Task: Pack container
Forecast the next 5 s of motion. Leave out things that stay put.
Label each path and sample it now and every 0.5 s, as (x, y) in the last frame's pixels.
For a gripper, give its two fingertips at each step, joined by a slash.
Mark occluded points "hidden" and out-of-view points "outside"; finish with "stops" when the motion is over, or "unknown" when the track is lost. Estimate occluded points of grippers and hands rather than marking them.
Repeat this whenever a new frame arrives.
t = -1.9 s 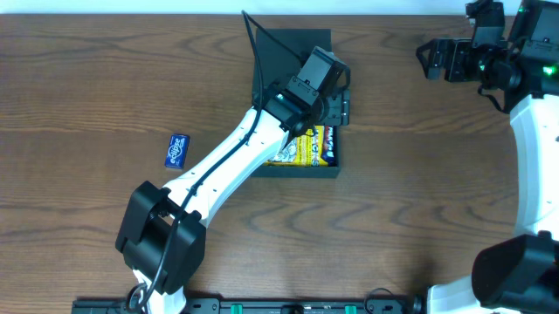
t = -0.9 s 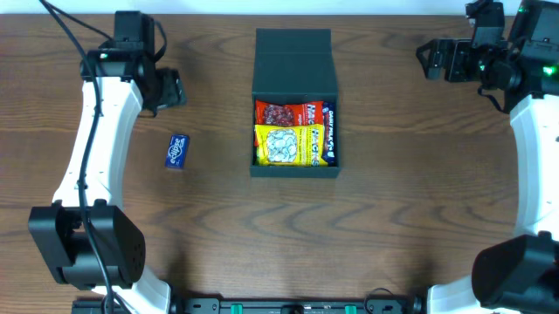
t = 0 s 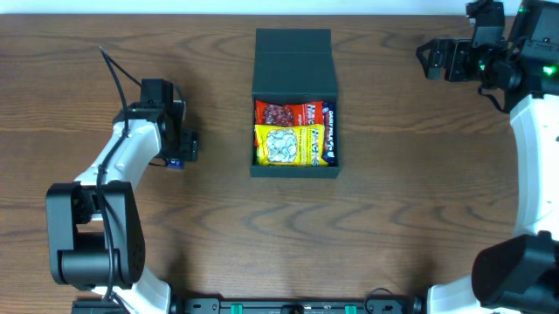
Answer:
blue Eclipse gum pack: (177, 151) (177, 151) (180, 151) (178, 142) hidden hidden hidden (306, 112) stops
left gripper: (193, 160)/(162, 158) (195, 163)/(164, 161) (190, 161)/(170, 161) (196, 140)/(178, 139) (243, 102)/(227, 95) (294, 119)/(286, 103) (300, 118)/(296, 101) (294, 113)/(291, 93) (218, 82)/(196, 71) (195, 78)/(182, 75) (228, 67)/(223, 64)
right gripper: (417, 51)/(420, 57) (417, 51)/(420, 57) (417, 51)/(420, 57) (417, 50)/(420, 56) (417, 50)/(420, 55) (416, 50)/(420, 55) (416, 52)/(419, 57) (410, 54)/(413, 59) (375, 59)/(377, 64) (355, 85)/(355, 89) (345, 85)/(345, 88)

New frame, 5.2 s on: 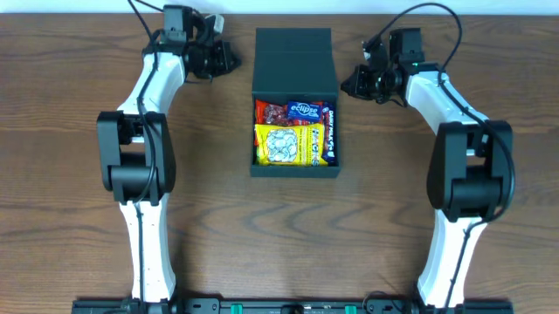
dark green box with hinged lid: (295, 103) (295, 103) (295, 103) (294, 102) (291, 103) (291, 103) (291, 103) (291, 102) (290, 101) (287, 89) (288, 89)
left gripper: (241, 63)/(239, 60) (252, 73)/(252, 70) (249, 78)/(248, 75) (250, 77)/(249, 74) (241, 70)/(240, 67) (227, 71)/(226, 68) (232, 86)/(231, 84) (242, 83)/(241, 81) (247, 80)/(246, 78) (243, 58)/(242, 53) (239, 53)/(238, 46)
right gripper: (341, 85)/(341, 87) (339, 85)/(340, 88) (337, 82)/(338, 85) (333, 74)/(334, 77) (331, 62)/(332, 64) (339, 76)/(340, 78) (335, 82)/(336, 85) (329, 79)/(330, 83) (327, 67)/(328, 73) (328, 43)/(328, 54) (332, 37)/(332, 53)

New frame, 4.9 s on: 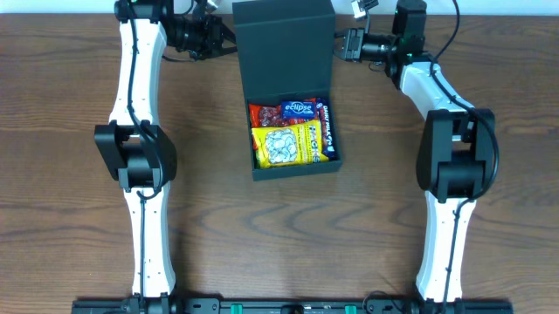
dark green box with hinged lid: (287, 88) (289, 92) (293, 135) stops
left gripper: (238, 50)/(238, 43) (243, 64)/(242, 59) (246, 69)/(246, 65) (232, 55)/(232, 51) (219, 41)/(218, 38) (214, 85)/(213, 81) (202, 192)/(199, 189) (215, 231)/(185, 217) (222, 239)/(177, 219) (215, 231)/(168, 214) (196, 204)/(146, 194)
right gripper: (331, 35)/(332, 51) (334, 47)/(335, 59) (314, 79)/(314, 83) (336, 70)/(337, 74) (358, 62)/(359, 66) (374, 88)/(375, 92) (382, 177)/(385, 177) (372, 220)/(403, 206) (366, 231)/(410, 213) stops

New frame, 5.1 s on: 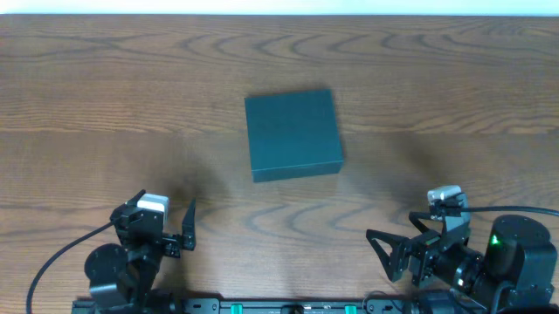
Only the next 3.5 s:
left gripper: (194, 201)/(143, 191) (201, 196)/(154, 187) (204, 197)/(157, 186) stops
right gripper: (366, 230)/(410, 214) (366, 230)/(410, 214) (366, 230)/(410, 214) (366, 230)/(410, 214) (383, 208)/(436, 195) (380, 205)/(429, 199) (376, 205)/(424, 201) (376, 205)/(424, 201)

